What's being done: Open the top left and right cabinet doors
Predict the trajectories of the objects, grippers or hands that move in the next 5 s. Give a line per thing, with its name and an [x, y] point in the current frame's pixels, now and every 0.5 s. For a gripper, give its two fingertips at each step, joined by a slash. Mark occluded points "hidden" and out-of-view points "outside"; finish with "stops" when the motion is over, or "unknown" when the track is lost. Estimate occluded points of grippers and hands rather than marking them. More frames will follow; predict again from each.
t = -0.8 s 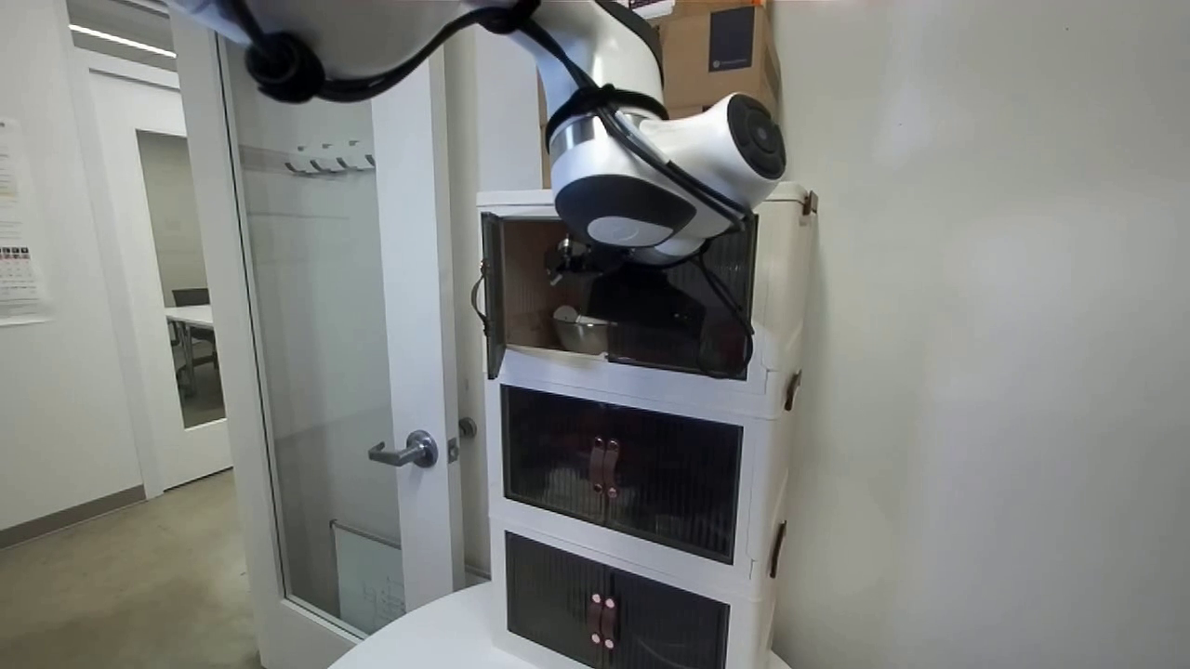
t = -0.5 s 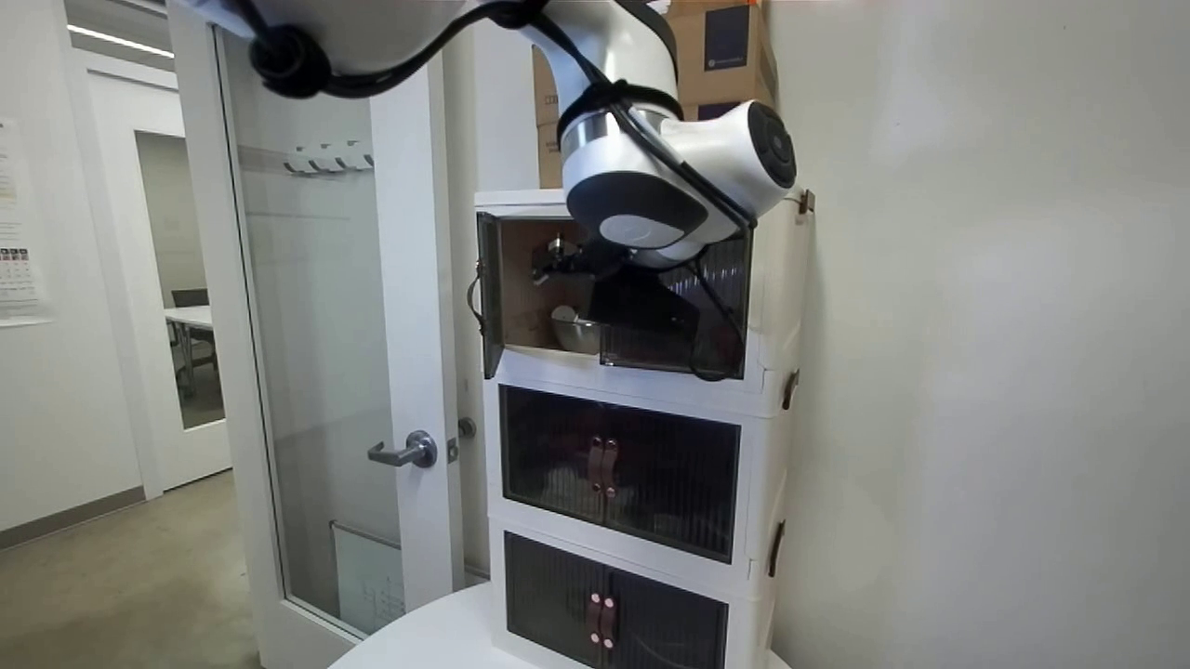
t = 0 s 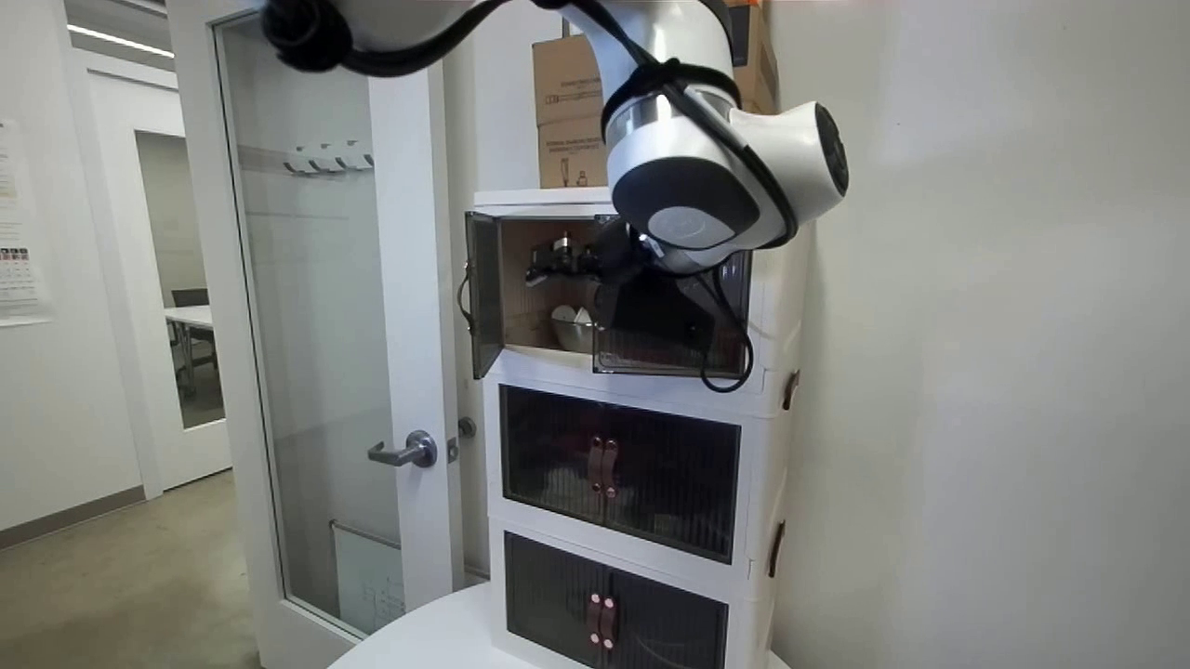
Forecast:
dark translucent cabinet door: [671, 295] [671, 297] [675, 299] [675, 299] [675, 299] [675, 299] [675, 299] [677, 300] [680, 301] [703, 307] [756, 313]
gripper: [585, 303]/[528, 287] [592, 304]/[531, 284] [649, 303]/[576, 276] [682, 265]/[601, 238] [713, 176]/[620, 170] [626, 137]/[535, 138] [595, 191]/[524, 195] [630, 204]/[573, 225] [680, 197]/[634, 228] [722, 195]/[676, 235] [838, 151]/[781, 219]

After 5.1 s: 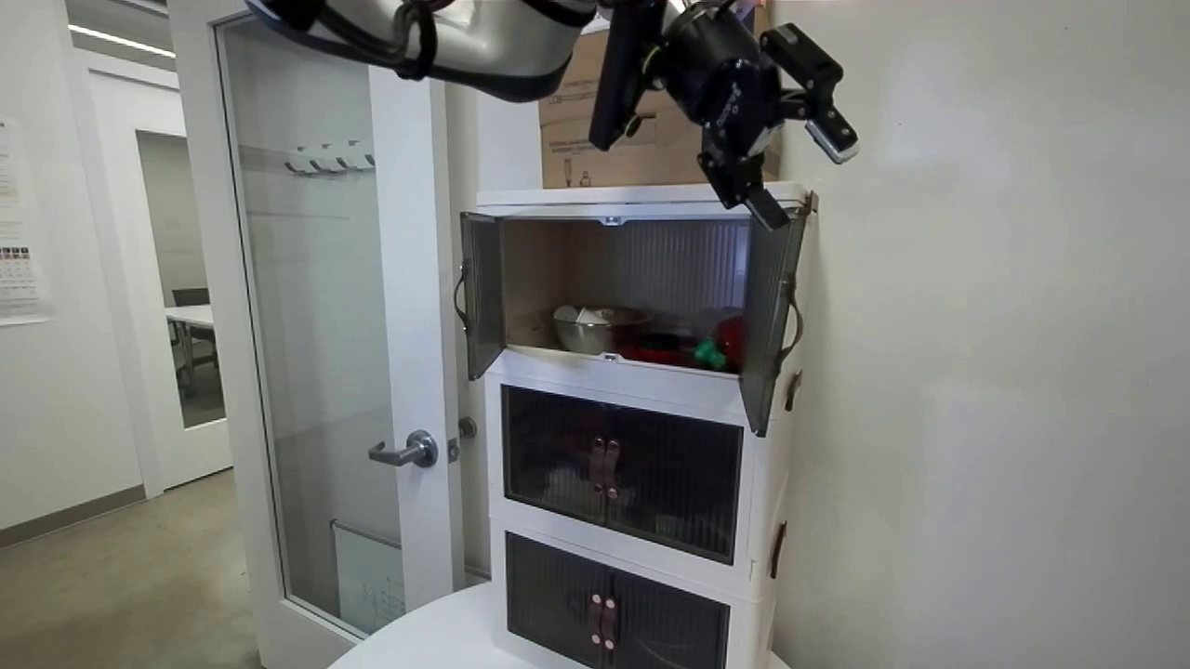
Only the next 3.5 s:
gripper: [848, 153]/[787, 221] [767, 61]/[697, 129] [645, 30]/[575, 72] [625, 185]/[556, 195] [591, 254]/[509, 247] [510, 375]/[396, 346] [468, 456]/[359, 415] [461, 429]/[359, 398]

